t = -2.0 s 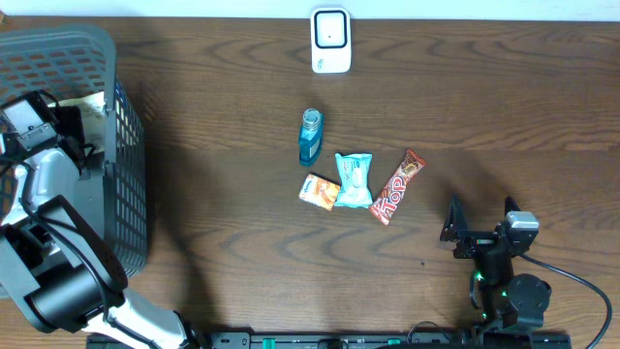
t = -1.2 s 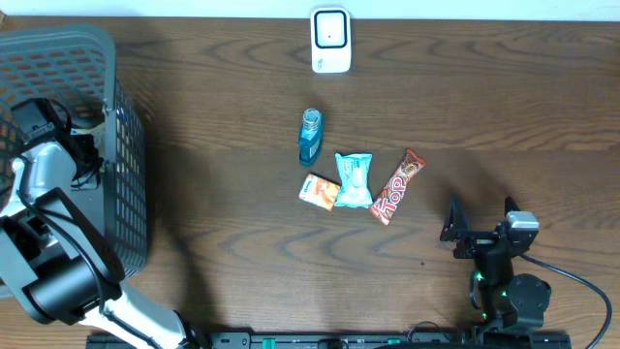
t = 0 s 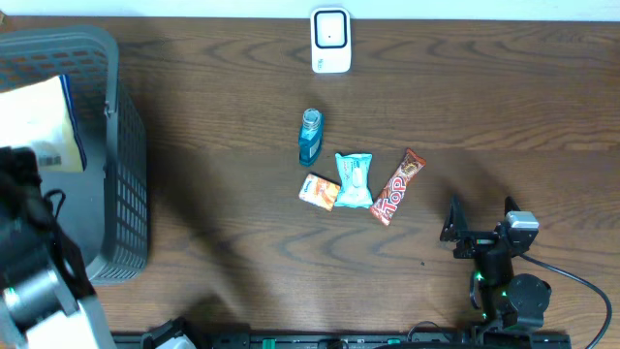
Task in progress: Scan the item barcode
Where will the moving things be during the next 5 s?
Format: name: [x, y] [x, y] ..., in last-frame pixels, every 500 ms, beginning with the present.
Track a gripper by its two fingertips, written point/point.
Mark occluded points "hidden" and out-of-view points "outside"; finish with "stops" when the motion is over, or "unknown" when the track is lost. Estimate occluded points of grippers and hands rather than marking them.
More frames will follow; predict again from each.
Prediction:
white snack bag: [31, 126] [56, 109] [156, 116] [225, 157] [253, 179] [277, 199] [285, 202] stops
robot's left gripper: outside [38, 128]/[38, 125] [150, 134]/[153, 133] [208, 157]/[211, 156] [229, 173]/[232, 172] [259, 192]/[261, 191] [252, 200]/[293, 195] [223, 147]/[272, 144] [75, 61]/[155, 48] outside/[94, 76] outside/[65, 194]

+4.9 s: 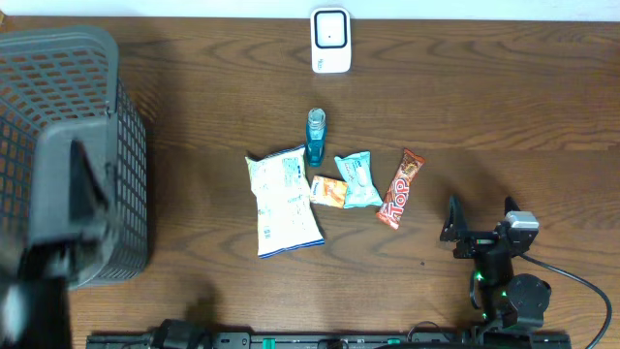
grey plastic basket: [68, 161] [68, 161] [68, 161] [68, 161] [68, 161] [68, 161] [68, 161] [67, 162] [65, 165] [60, 174] [60, 174]
robot's left gripper: outside/[75, 152] outside/[68, 299] outside/[98, 342] outside outside/[49, 241] [50, 199]/[125, 179] [129, 183]/[192, 179] [150, 186]/[206, 182] [111, 210]/[166, 187] [119, 199]/[175, 182] [165, 205]/[218, 203]
robot's right gripper: [454, 195]/[505, 197] [457, 195]/[508, 198] [420, 212]/[445, 204] [402, 236]/[409, 228] [395, 249]/[405, 231] [406, 220]/[428, 211] [373, 175]/[415, 167] [334, 149]/[384, 143] [342, 162]/[392, 157] [339, 156]/[388, 151] [325, 139]/[375, 135]

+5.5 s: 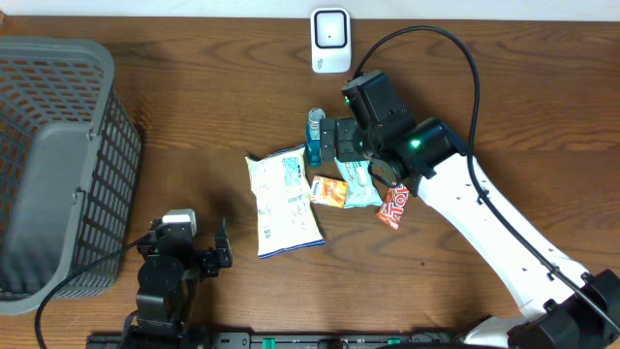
blue mouthwash bottle: [316, 138] [316, 138] [316, 138] [316, 138] [316, 138] [320, 139] [324, 141] [338, 142] stops
robot's right gripper: [323, 134]/[373, 131] [329, 147]/[379, 144] [314, 123]/[365, 122] [293, 125]/[339, 125] [304, 123]/[329, 123] [311, 123]/[324, 121] [322, 126]/[335, 128] [349, 122]/[360, 130] [346, 110]/[369, 136] [317, 93]/[368, 106] [337, 145]/[365, 108]

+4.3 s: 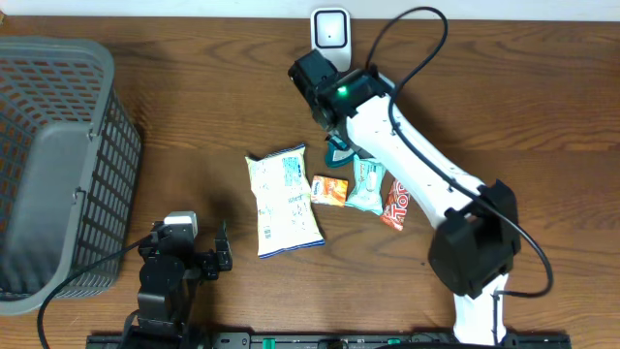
blue mouthwash bottle: [340, 142] [340, 142] [340, 142] [340, 142] [339, 141] [336, 138] [329, 145] [337, 131] [330, 161] [345, 132] [355, 111]
robot's right gripper: [331, 108]/[369, 136] [326, 135]/[366, 101] [348, 145]/[370, 104] [344, 151]/[355, 110] [337, 150]/[343, 116] [333, 136]/[335, 124] [327, 141]/[331, 131] [339, 123]/[346, 115] [335, 147]/[342, 141] [335, 115]/[348, 108] [345, 81]/[359, 74]

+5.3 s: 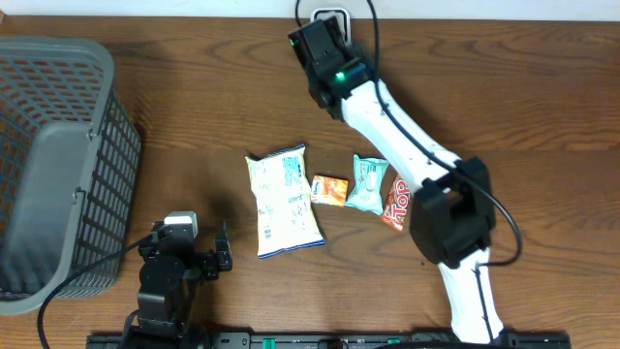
blue mouthwash bottle: hidden [347, 2] [331, 23] [363, 23] [449, 36] [564, 111] hidden hidden hidden hidden hidden
robot's right gripper: [345, 57]/[357, 51] outside [314, 29]/[319, 23] [319, 26]/[324, 19] [448, 29]/[454, 20] [559, 100]/[571, 95] [617, 157]/outside [597, 52]/outside [501, 23]/[559, 42] [334, 136]/[382, 133] [345, 169]/[378, 164]

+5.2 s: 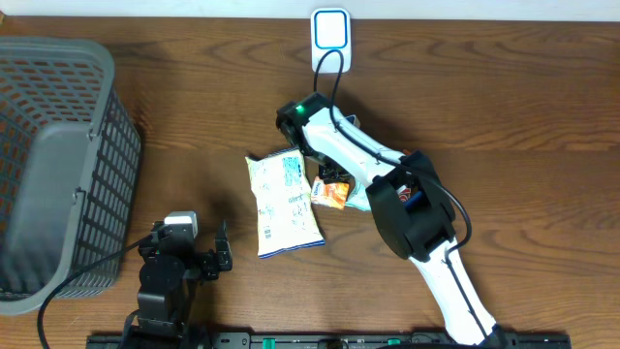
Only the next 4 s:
light teal wipes packet: [367, 184] [372, 185] [348, 178] [324, 172] [302, 172] [302, 170] [313, 177] hidden hidden
robot's right gripper: [351, 176]/[378, 170] [371, 182]/[372, 182] [348, 171]/[348, 171] [308, 165]/[308, 164] [288, 163]/[288, 163] [298, 167]/[298, 167] [302, 165]/[302, 165] [329, 190]/[330, 190] [296, 103]/[296, 103]

